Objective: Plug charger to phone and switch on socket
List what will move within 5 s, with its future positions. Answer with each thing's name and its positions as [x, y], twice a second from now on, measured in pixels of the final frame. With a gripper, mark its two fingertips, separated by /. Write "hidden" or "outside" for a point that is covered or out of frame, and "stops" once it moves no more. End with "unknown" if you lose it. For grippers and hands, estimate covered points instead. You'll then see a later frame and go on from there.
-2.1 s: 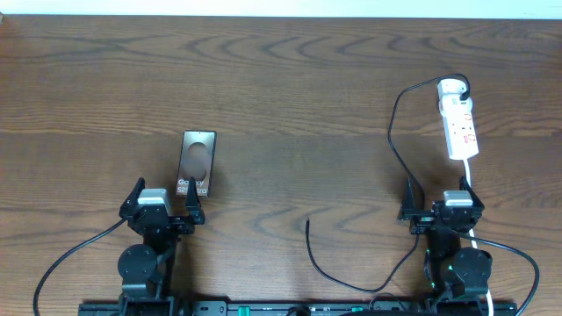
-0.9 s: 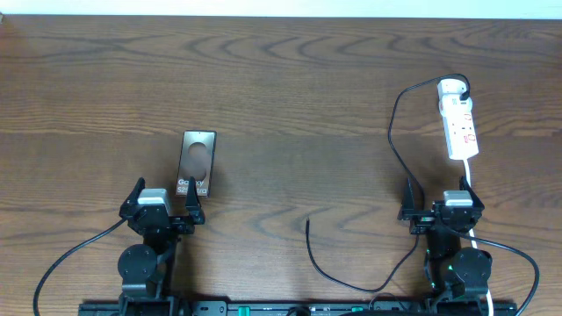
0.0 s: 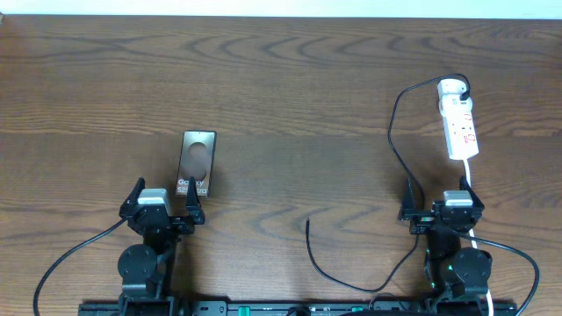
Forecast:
robot's left gripper: [147, 180]/[193, 180] [147, 180]/[193, 180] [147, 180]/[193, 180] [147, 180]/[193, 180] [146, 180]/[193, 180] [133, 167]/[184, 163] [144, 107]/[191, 100] [161, 134]/[203, 129] [166, 134]/[207, 131] [173, 142]/[214, 141] [174, 152]/[214, 152]

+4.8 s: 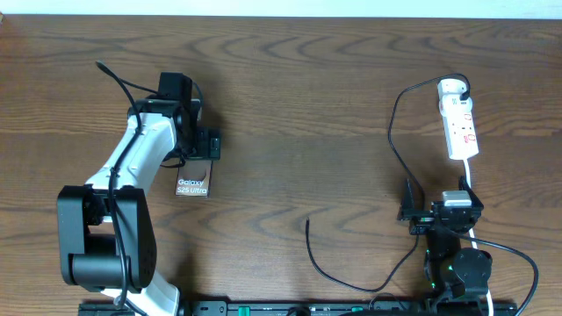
robot's left gripper: [174, 153]/[214, 152] [175, 157]/[215, 157] [176, 160]/[215, 161] [178, 162]/[217, 163] [178, 165]/[217, 165] [179, 169]/[217, 169] stops

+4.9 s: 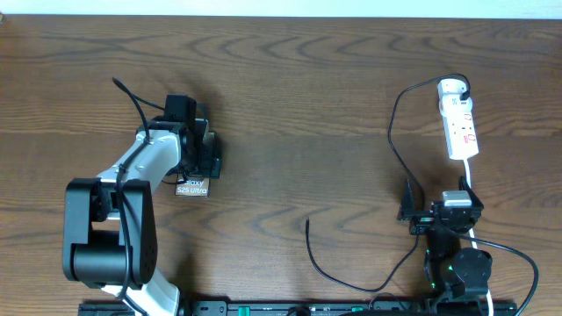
Galaxy smartphone: [196, 163] [196, 163] [196, 163] [196, 163] [196, 163] [196, 163] [196, 163] [201, 160] [199, 147] [232, 155] [243, 153]
robot's left gripper: [180, 168]/[215, 171] [181, 168]/[214, 171] [182, 168]/[213, 171] [183, 168]/[212, 171] [183, 168]/[212, 171] [183, 168]/[212, 171] [183, 168]/[212, 171] [189, 163]/[217, 164] [189, 150]/[217, 138] [234, 165]/[247, 136] [257, 170]/[259, 133]

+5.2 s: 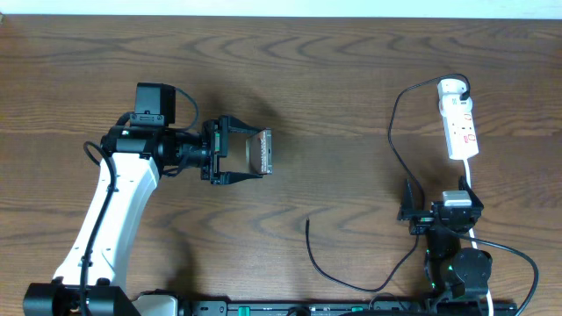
Galaxy smartphone: [247, 152] [228, 168] [215, 178] [206, 185] [205, 186] [203, 187] [196, 187] [193, 188] [195, 189] [204, 188] [209, 187]
robot's left gripper: [261, 171]/[262, 133] [247, 174]/[248, 139] [210, 201]/[211, 169] [208, 202]/[209, 169] [208, 203]/[209, 170] [208, 203]/[208, 171] [203, 203]/[204, 171] [195, 203]/[196, 171] [201, 204]/[203, 171] [211, 203]/[210, 170] [216, 202]/[215, 170]
robot's right gripper: [407, 180]/[457, 179] [407, 180]/[457, 179] [407, 180]/[457, 179] [407, 174]/[458, 171] [387, 156]/[425, 147] [328, 110]/[332, 106] [271, 149]/[277, 155] [235, 173]/[248, 175] [219, 184]/[235, 183] [216, 178]/[233, 178] [211, 181]/[228, 182]

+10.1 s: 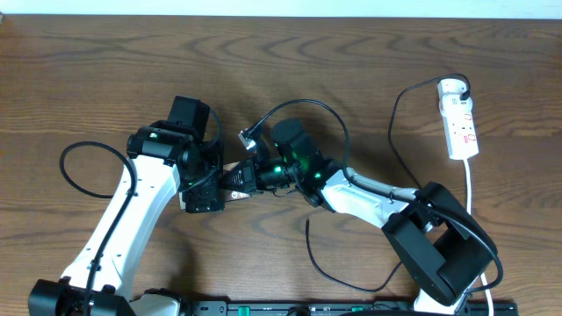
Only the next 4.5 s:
Galaxy smartphone: [214, 184] [214, 184] [220, 182] [230, 177] [256, 153] [257, 121] [249, 111] [243, 113] [244, 112] [250, 109]
robot's left gripper: [221, 205]/[222, 164] [221, 206]/[222, 163] [221, 206]/[222, 163] [220, 205]/[224, 161] [220, 186]/[230, 142] [218, 151]/[226, 107] [216, 133]/[221, 89] [216, 123]/[223, 80] [221, 111]/[231, 73] [229, 107]/[239, 73]
robot's right gripper: [220, 184]/[220, 184] [220, 184]/[220, 184] [221, 183]/[222, 184] [233, 176]/[233, 176] [265, 151]/[265, 151] [267, 119]/[267, 120] [255, 111]/[255, 112] [247, 113]/[247, 113] [247, 113]/[247, 113] [254, 109]/[254, 109]

